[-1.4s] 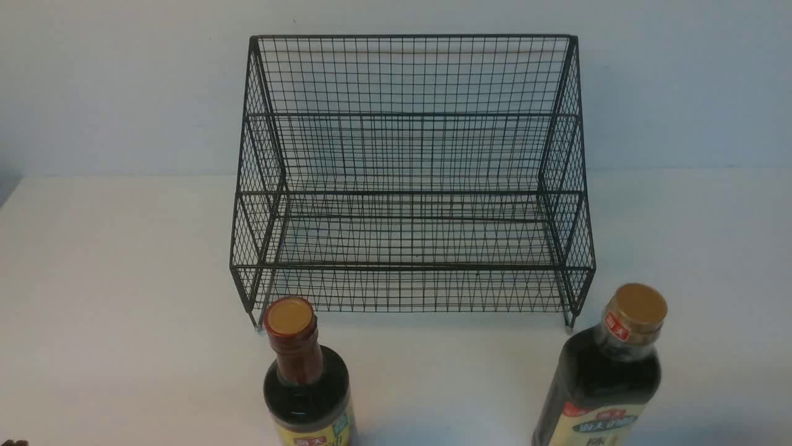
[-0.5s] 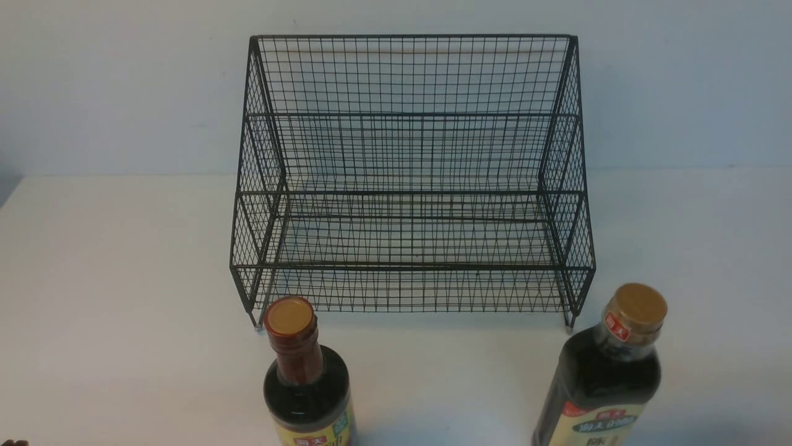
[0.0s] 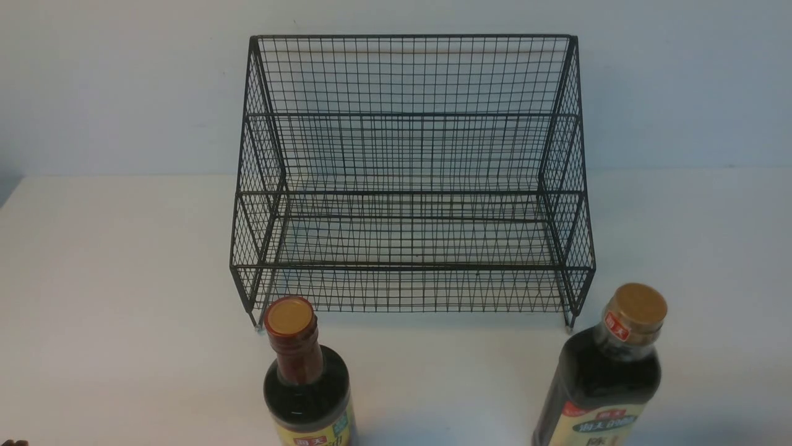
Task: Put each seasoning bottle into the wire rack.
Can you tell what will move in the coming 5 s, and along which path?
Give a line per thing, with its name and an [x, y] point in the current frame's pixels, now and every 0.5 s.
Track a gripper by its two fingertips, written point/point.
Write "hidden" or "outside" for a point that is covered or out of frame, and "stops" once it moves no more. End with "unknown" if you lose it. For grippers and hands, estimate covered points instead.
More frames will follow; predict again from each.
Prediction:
square vinegar bottle with cream label: [601, 384] [601, 384] [601, 384] [601, 384] [601, 384] [601, 384] [596, 383] [611, 237] [562, 157] [541, 157] [541, 180]
right gripper: outside outside outside outside [750, 320]/[791, 297] [615, 334]/[661, 296] [593, 333]/[619, 304] [615, 153]/[641, 125] [554, 51]/[575, 33] [523, 58]/[543, 41] [525, 91]/[544, 73]

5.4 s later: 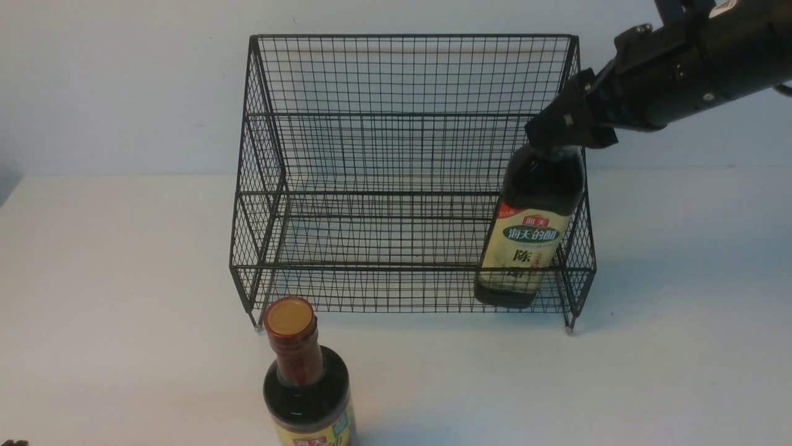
round soy sauce bottle with red neck: [307, 390] [307, 390] [307, 390] [307, 390] [307, 390] [307, 390] [307, 390] [307, 390] [308, 388] [303, 348] [288, 253]
left gripper: outside outside outside outside [106, 439]/[173, 445] [116, 415]/[182, 445] [162, 333]/[227, 392] [222, 279]/[283, 341] [263, 283]/[311, 339] [277, 252]/[311, 299] [268, 148]/[292, 183]
right gripper: [527, 134]/[546, 116] [521, 139]/[541, 121] [511, 151]/[544, 108] [528, 76]/[546, 51] outside outside outside outside outside outside outside

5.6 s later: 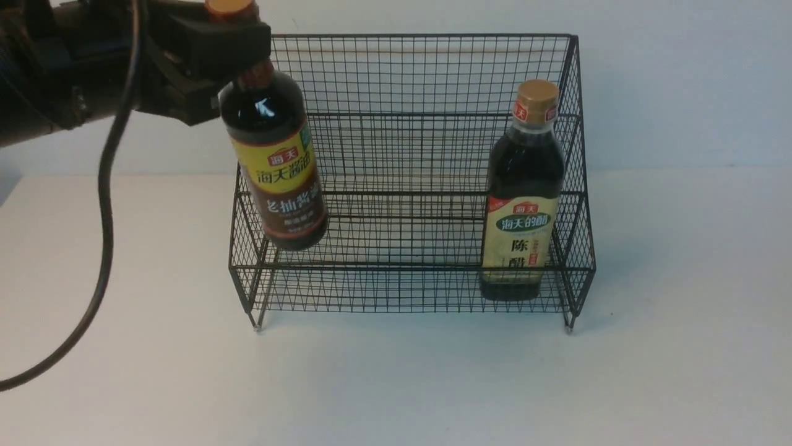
round soy sauce bottle with red neck: [270, 139] [284, 186] [294, 203] stops
left gripper: [256, 24]/[269, 43] [285, 84]/[295, 101] [297, 107]/[307, 122] [299, 110]/[309, 124] [283, 89]/[289, 96] [212, 37]/[220, 44] [167, 0]/[174, 8] [171, 0]/[177, 9] [173, 8]/[179, 17] [177, 57]/[183, 68] [148, 149]/[151, 163]

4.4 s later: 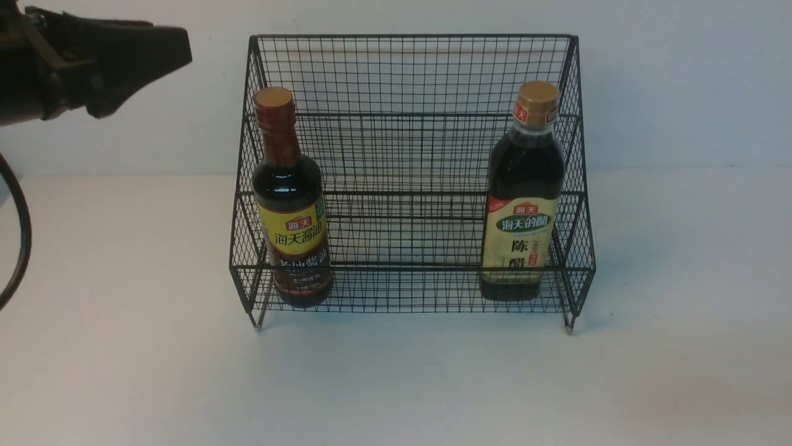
left gripper: [183, 38]/[189, 50] [154, 131]/[158, 144] [124, 219]/[127, 233] [87, 290]/[98, 304] [51, 361]/[69, 375] [9, 364]/[24, 375] outside outside outside outside outside

